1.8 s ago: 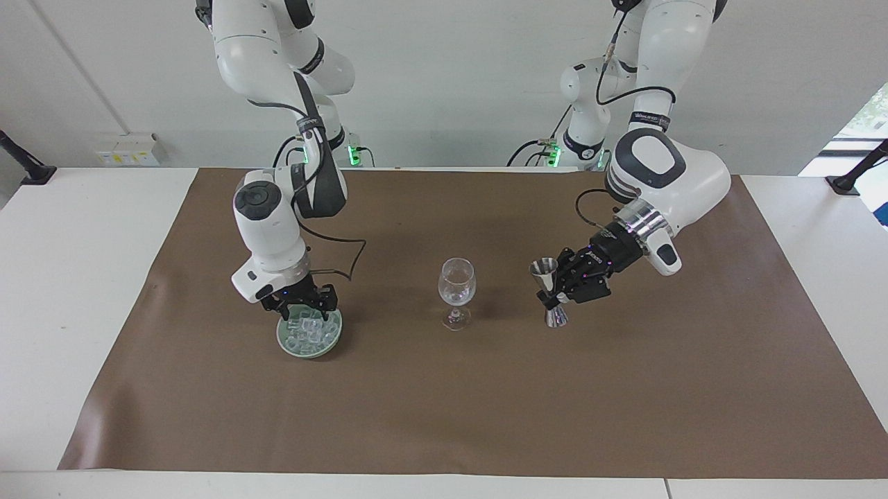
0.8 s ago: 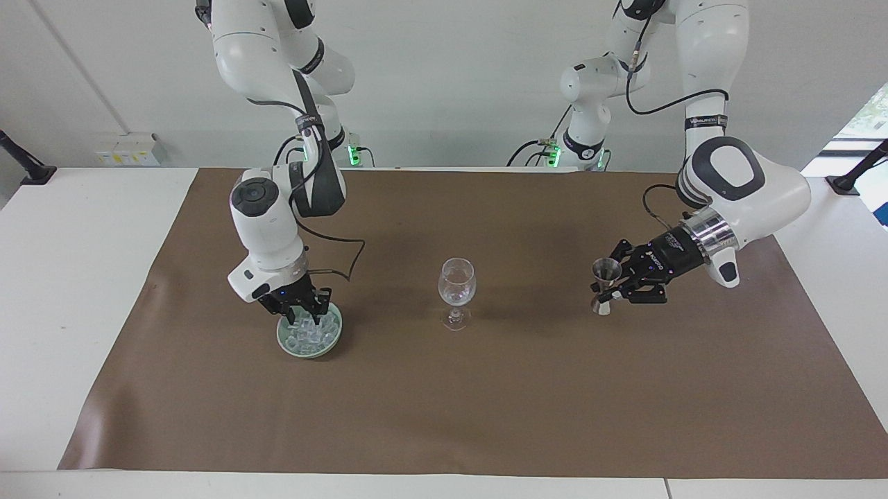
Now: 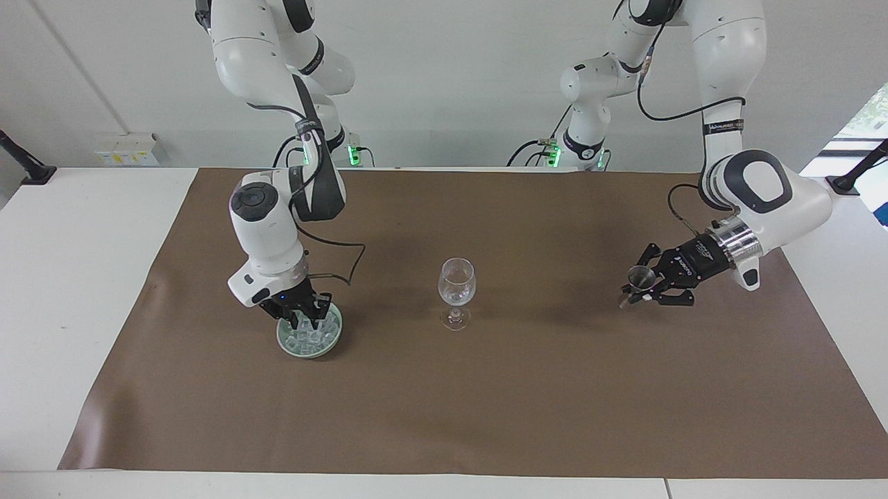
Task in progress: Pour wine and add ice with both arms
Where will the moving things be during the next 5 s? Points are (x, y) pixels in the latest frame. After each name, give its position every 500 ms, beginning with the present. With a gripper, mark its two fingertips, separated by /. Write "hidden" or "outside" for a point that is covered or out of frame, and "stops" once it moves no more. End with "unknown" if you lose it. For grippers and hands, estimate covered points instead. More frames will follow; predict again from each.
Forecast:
metal jigger: (635, 287) (663, 284) (663, 288) (666, 290) (669, 292) (666, 292) (666, 293) (667, 297) (664, 299) stops
clear ice cube: (307, 324) (307, 324) (307, 324) (308, 327) (308, 327) (303, 326) (308, 314) (361, 292) (399, 279) (429, 267) (444, 260)
robot's left gripper: (631, 301)/(626, 293) (656, 299)/(651, 290) (657, 301)/(652, 293) (656, 303)/(650, 295) (665, 307)/(659, 299) (661, 306)/(655, 298) (660, 307)/(654, 299) (663, 310)/(656, 302) (658, 313)/(652, 305) (664, 318)/(648, 300) (677, 321)/(649, 289)
robot's right gripper: (296, 326)/(315, 326) (297, 327)/(314, 327) (298, 327)/(313, 327) (301, 328)/(315, 329) (301, 330)/(315, 330) (300, 329)/(312, 329) (297, 319)/(309, 319) (352, 297)/(365, 297) (396, 282)/(409, 281) (428, 272)/(441, 269) (437, 264)/(451, 262)

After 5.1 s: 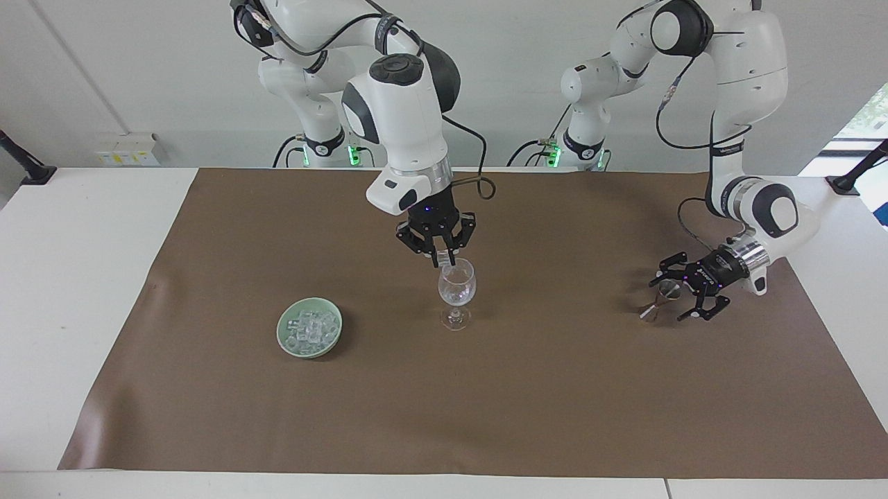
clear ice cube: (444, 259) (454, 269) stops
robot's left gripper: (680, 319)/(653, 288) (715, 315)/(691, 284) (738, 312)/(720, 285) (752, 297)/(746, 277) (757, 262)/(768, 249) (736, 234)/(769, 228) (696, 196)/(740, 194) (676, 187)/(724, 186) (670, 188)/(716, 189) (686, 182)/(734, 184) (690, 176)/(738, 178)
robot's right gripper: (437, 265)/(451, 263) (447, 275)/(460, 274) stops

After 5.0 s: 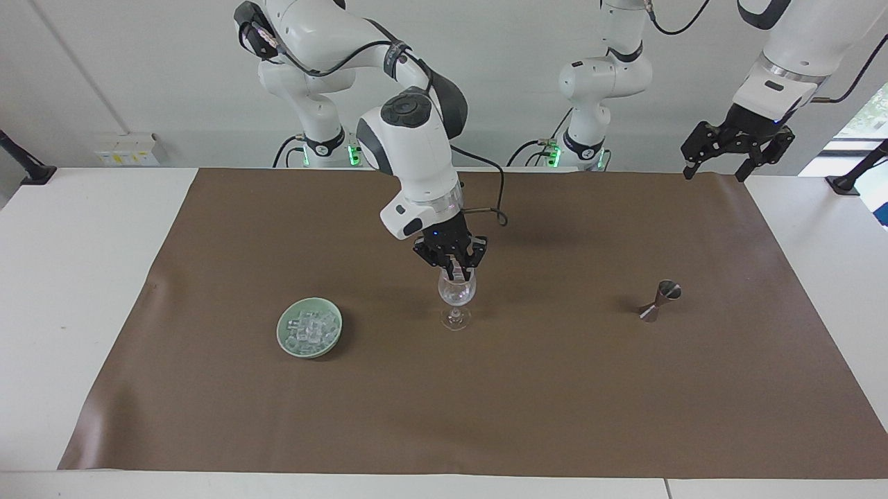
clear ice cube: (458, 274) (458, 274) (457, 271) (457, 270) (457, 270) (457, 272) (457, 290) stops
robot's right gripper: (453, 277)/(466, 278) (453, 277)/(466, 278) (452, 276)/(464, 276) (452, 275)/(464, 275) (452, 275)/(464, 275) (451, 274)/(465, 275) (451, 274)/(465, 275) (434, 267)/(448, 268) (353, 243)/(368, 243) (245, 208)/(280, 208) (215, 189)/(264, 192)

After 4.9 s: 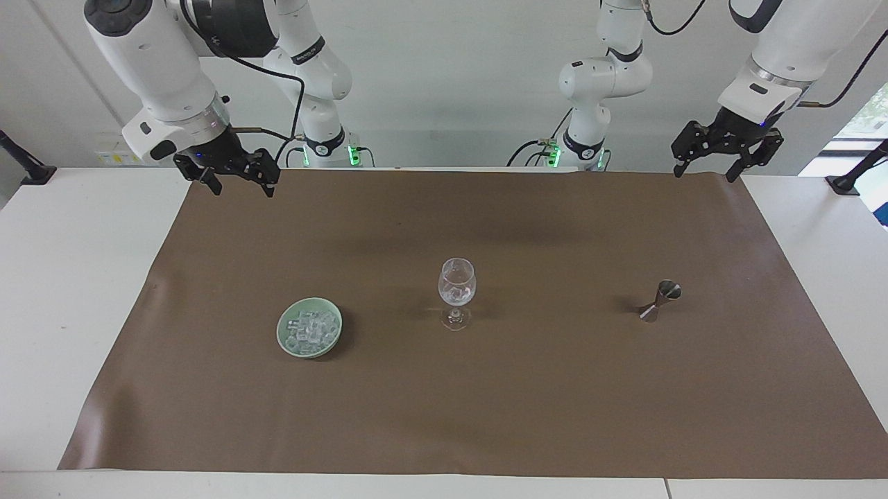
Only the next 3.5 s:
robot's right gripper: (221, 191)/(269, 193) (193, 189)/(241, 192) (194, 189)/(243, 191) (195, 190)/(245, 190) (195, 190)/(245, 189) (191, 191)/(241, 192) (195, 193)/(245, 192) (190, 182)/(240, 182)

